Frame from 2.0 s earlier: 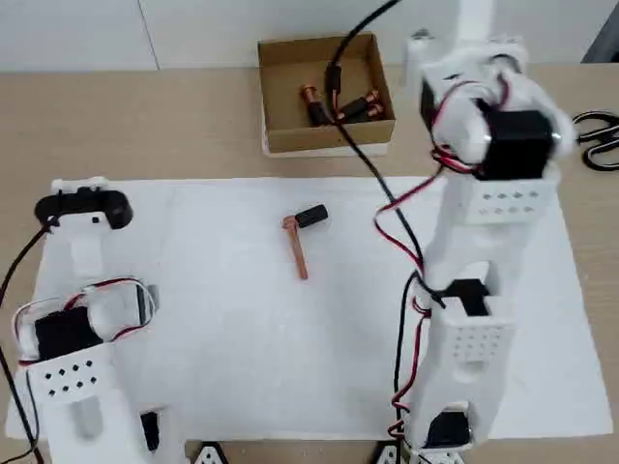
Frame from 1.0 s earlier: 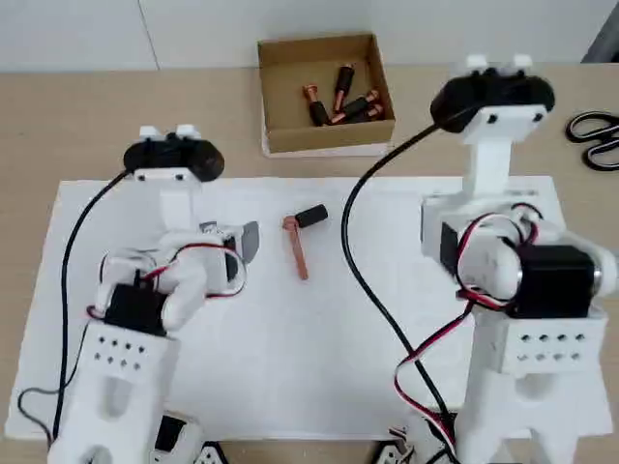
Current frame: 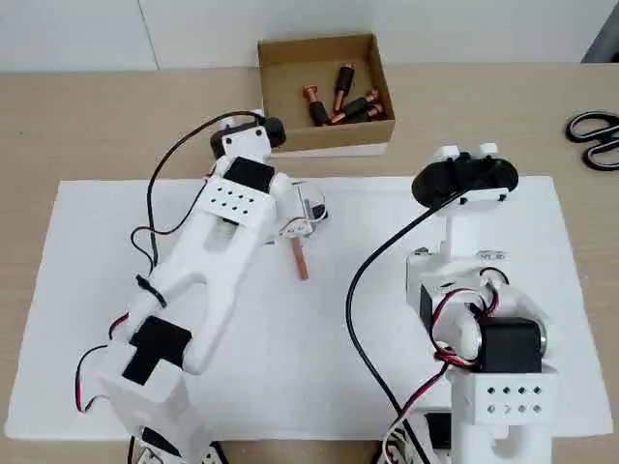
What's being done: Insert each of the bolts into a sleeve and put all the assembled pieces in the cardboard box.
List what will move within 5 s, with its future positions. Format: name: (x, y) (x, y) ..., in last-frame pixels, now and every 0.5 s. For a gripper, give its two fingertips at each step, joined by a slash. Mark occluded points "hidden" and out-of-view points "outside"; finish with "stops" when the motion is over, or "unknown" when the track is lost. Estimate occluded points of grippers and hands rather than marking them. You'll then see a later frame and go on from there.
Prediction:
copper bolt: (295, 247) (295, 247) (295, 247) (295, 247) (295, 247) (295, 247) (289, 250) (281, 250) (242, 223) (205, 221) (181, 245)
left gripper: (270, 237)/(309, 227) (269, 236)/(309, 226) (268, 235)/(309, 226) (268, 234)/(309, 226) (268, 237)/(307, 228) (269, 242)/(304, 233) (273, 241)/(294, 236) (271, 238)/(284, 235) (233, 211)/(246, 208) (197, 208)/(210, 206) (176, 230)/(189, 231)
right gripper: (424, 259)/(449, 259) (424, 259)/(449, 259) (424, 259)/(449, 259) (424, 259)/(449, 259) (424, 259)/(449, 259) (424, 259)/(449, 259) (424, 259)/(449, 259) (424, 258)/(449, 258) (423, 257)/(449, 257) (414, 245)/(440, 243) (399, 224)/(426, 220)

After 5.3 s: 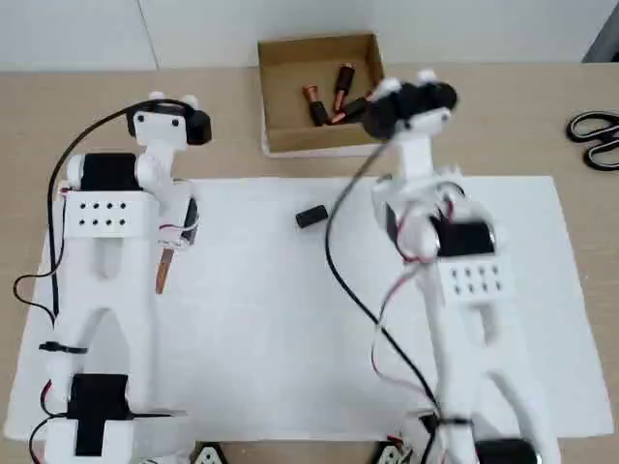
copper bolt: (167, 259) (167, 260) (121, 254) hidden hidden hidden hidden hidden hidden hidden hidden
black sleeve: (311, 216) (311, 216) (311, 216) hidden hidden hidden hidden (343, 203) (371, 213) (381, 232) (382, 246)
left gripper: (163, 244)/(177, 246) (163, 245)/(177, 247) (114, 240)/(129, 240) outside outside outside outside outside outside outside outside
right gripper: (391, 212)/(418, 206) (313, 215)/(332, 192) (309, 223)/(323, 195) (311, 229)/(316, 198) (311, 232)/(309, 202) (312, 228)/(309, 206) (320, 221)/(323, 202) (331, 209)/(344, 197) (361, 212)/(379, 207) (371, 230)/(390, 226) (371, 244)/(392, 239)

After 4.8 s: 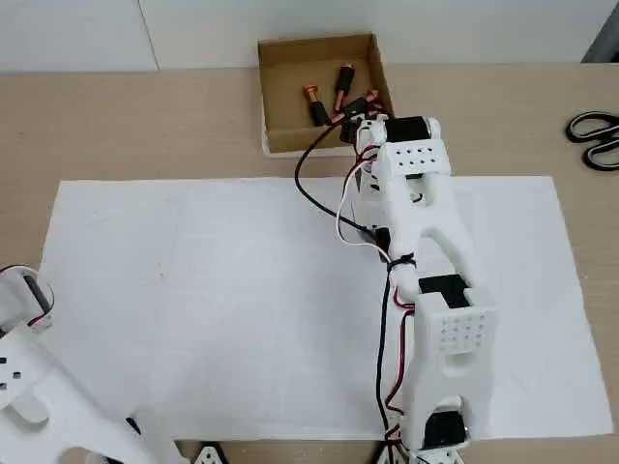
black sleeve: (383, 245) (381, 248) (380, 249) (379, 249) (376, 225) (367, 202) hidden hidden hidden hidden hidden
right gripper: (373, 243)/(392, 239) (368, 245)/(394, 241) (366, 246)/(394, 242) (368, 246)/(390, 242) (366, 223)/(386, 219) (358, 202)/(378, 198) (352, 180)/(373, 176) (367, 186)/(389, 182) (374, 211)/(395, 206) (368, 232)/(387, 226) (363, 243)/(383, 237)

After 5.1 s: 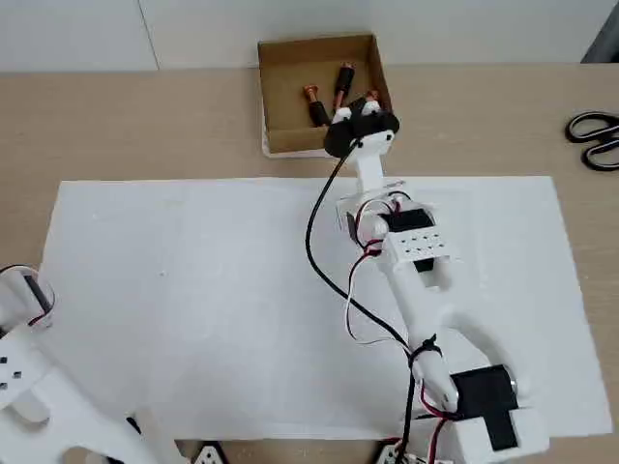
right gripper: (363, 245)/(382, 239) (363, 254)/(384, 248) (361, 248)/(385, 241) (359, 241)/(388, 234) (362, 245)/(393, 240) (365, 251)/(395, 246) (366, 255)/(393, 250) (367, 258)/(389, 252) (374, 255)/(394, 250) (386, 246)/(406, 241) (397, 237)/(418, 232)

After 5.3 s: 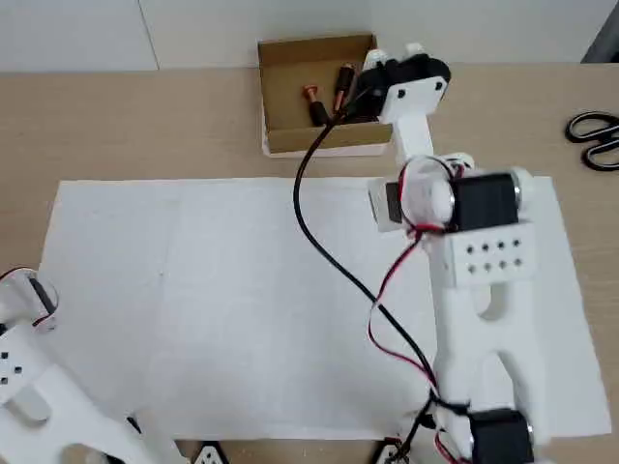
copper bolt: hidden hidden hidden hidden hidden (125, 191) (126, 188) (126, 186) (127, 175) (137, 167) (153, 161)
left gripper: outside outside outside outside outside (116, 188)/(132, 183) (117, 184)/(132, 180) (117, 182)/(133, 177) (118, 171)/(134, 166) (128, 162)/(144, 157) (145, 156)/(161, 151)
right gripper: (404, 232)/(426, 227) (406, 237)/(427, 232) (408, 242)/(429, 238) (410, 246)/(430, 241) (410, 245)/(430, 240) (410, 244)/(430, 239) (410, 244)/(430, 239) (398, 247)/(418, 240) (383, 237)/(403, 230) (373, 227)/(393, 219) (367, 218)/(386, 211)

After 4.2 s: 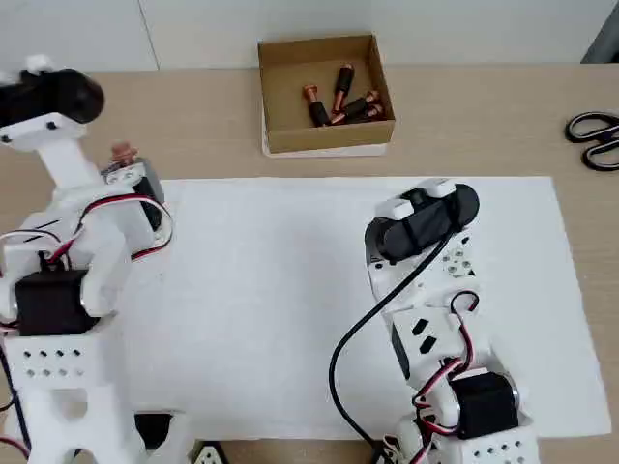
copper bolt: (128, 170) (144, 164) (166, 160) (213, 166) (264, 185) (279, 189) (294, 192) (304, 194) (298, 191) (308, 193) (311, 199)
black sleeve: hidden hidden (375, 212) (369, 219) (349, 236) (341, 244) (332, 252) (325, 258) stops
left gripper: (118, 165)/(134, 160) (135, 159)/(151, 155) (157, 155)/(174, 151) (205, 161)/(222, 159) (256, 179)/(273, 180) (272, 183)/(288, 184) (287, 186)/(303, 187) (297, 188)/(314, 189) (290, 187)/(308, 188) (300, 189)/(317, 190) (304, 196)/(321, 197)
right gripper: (377, 232)/(397, 224) (371, 223)/(390, 216) (365, 217)/(385, 209) (359, 224)/(380, 216) (340, 241)/(360, 232) (331, 249)/(351, 240) (323, 257)/(342, 247) (316, 263)/(334, 252) stops

